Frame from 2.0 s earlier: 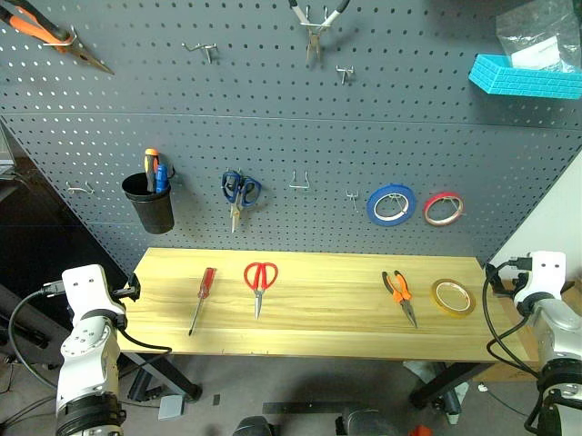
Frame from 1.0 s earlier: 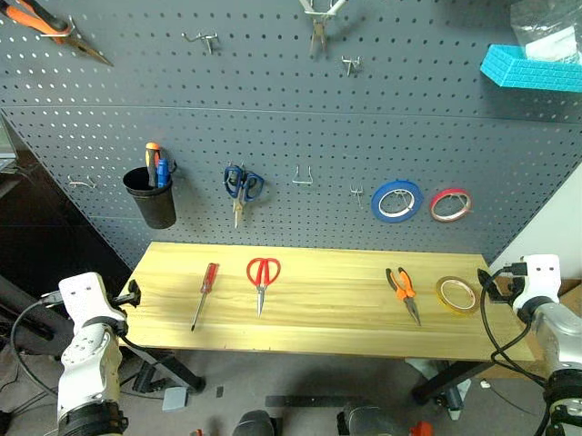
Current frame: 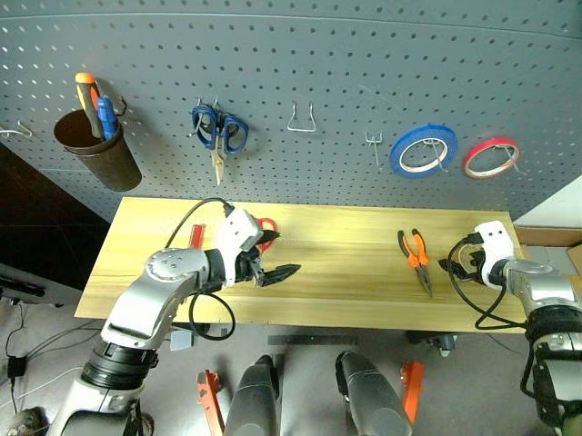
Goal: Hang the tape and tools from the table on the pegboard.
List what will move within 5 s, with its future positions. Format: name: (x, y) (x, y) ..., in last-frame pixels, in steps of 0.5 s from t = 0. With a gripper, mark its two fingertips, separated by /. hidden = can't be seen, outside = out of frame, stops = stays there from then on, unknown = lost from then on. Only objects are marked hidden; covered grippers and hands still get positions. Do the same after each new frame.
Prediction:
yellow tape roll: (473, 255) (472, 253) (481, 244) (461, 215) (402, 185) (398, 176) (391, 164) (388, 163) (368, 166) stops
left gripper: (301, 266)/(280, 234) (312, 270)/(295, 234) (311, 266)/(292, 232) (309, 256)/(289, 223) (308, 247)/(288, 215) (305, 245)/(283, 212) (302, 241)/(280, 207) (302, 238)/(281, 203) (301, 238)/(279, 203) (303, 251)/(284, 213) (301, 255)/(283, 217)
right gripper: (439, 262)/(473, 254) (452, 267)/(473, 255) (463, 259)/(473, 252) (437, 238)/(446, 231) (375, 216)/(384, 207) (370, 207)/(380, 197) (363, 195)/(372, 185) (365, 190)/(374, 182) (361, 218)/(395, 186) (383, 235)/(416, 224) (401, 248)/(427, 241)

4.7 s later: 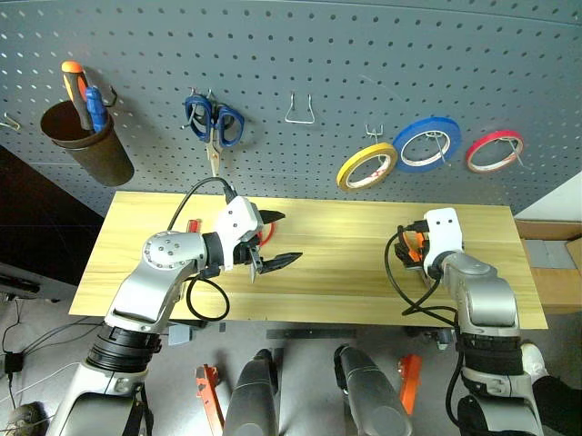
orange and black pliers: (415, 257) (417, 257) (420, 256) (410, 246) (369, 181) (335, 117) (309, 63) (309, 43) (319, 53) (308, 67) (304, 87)
left gripper: (303, 253)/(286, 215) (299, 256)/(281, 218) (295, 258)/(276, 222) (289, 255)/(268, 220) (274, 250)/(250, 218) (262, 238)/(233, 208) (254, 225)/(221, 198) (257, 220)/(223, 194) (263, 218)/(231, 191) stops
right gripper: (397, 245)/(427, 236) (404, 250)/(427, 244) (410, 254)/(426, 252) (403, 251)/(415, 249) (360, 188)/(376, 187) (322, 122)/(341, 123) (293, 64)/(315, 66) (290, 40)/(315, 45) (304, 58)/(325, 60) (296, 76)/(314, 76) (290, 90)/(313, 88)

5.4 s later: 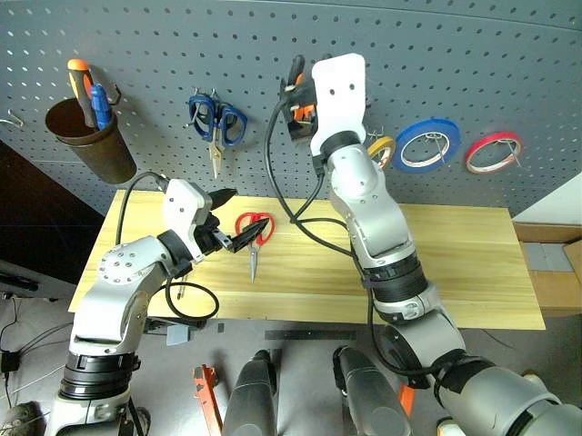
orange and black pliers: (306, 99) (309, 102) (308, 102) (306, 103) (304, 104) (303, 104) (302, 104) (304, 106) (304, 111) stops
red scissors: (255, 242) (257, 242) (257, 242) (257, 242) (254, 241) (244, 234) (234, 227) (226, 210) (213, 171) (199, 141) (224, 161)
left gripper: (269, 218)/(237, 190) (271, 218)/(239, 192) (267, 230)/(238, 212) (263, 246)/(236, 238) (256, 254)/(235, 253) (243, 250)/(229, 248) (231, 245)/(223, 244) (221, 236)/(213, 233) (206, 206)/(195, 201) (195, 177)/(184, 173) (216, 193)/(206, 187)
right gripper: (285, 82)/(322, 78) (328, 0)/(393, 5) (334, 124)/(374, 110) (318, 218)/(346, 189) (310, 274)/(330, 235) (320, 270)/(340, 232) (329, 266)/(350, 228) (332, 267)/(350, 223) (331, 263)/(344, 211) (330, 257)/(343, 205) (329, 255)/(343, 204)

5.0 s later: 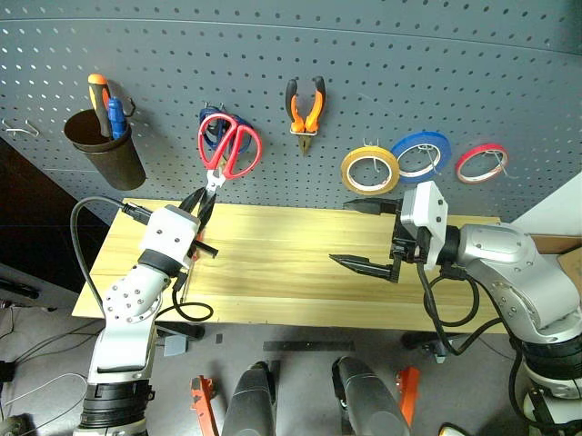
red scissors: (224, 161) (221, 157) (220, 149) (220, 145) (214, 142) (214, 142) (215, 141) (225, 140) (221, 140) stops
red screwdriver: (191, 262) (191, 262) (190, 262) (189, 262) (186, 261) (181, 259) (167, 236) (139, 130) (88, 79) (55, 56) (80, 109)
left gripper: (216, 193)/(206, 187) (206, 214)/(186, 210) (197, 238)/(164, 237) (194, 243)/(160, 242) (201, 242)/(177, 242) (188, 241)/(178, 241) (175, 219)/(163, 218) (149, 122)/(135, 122) (96, 61)/(77, 60) (62, 20)/(32, 19) (93, 27)/(33, 25)
right gripper: (329, 255)/(343, 204) (317, 254)/(337, 213) (305, 254)/(331, 226) (288, 249)/(317, 229) (273, 252)/(299, 225) (253, 256)/(276, 215) (248, 257)/(266, 208) (260, 226)/(278, 175) (258, 218)/(277, 168) (255, 211)/(276, 161) (260, 201)/(282, 152)

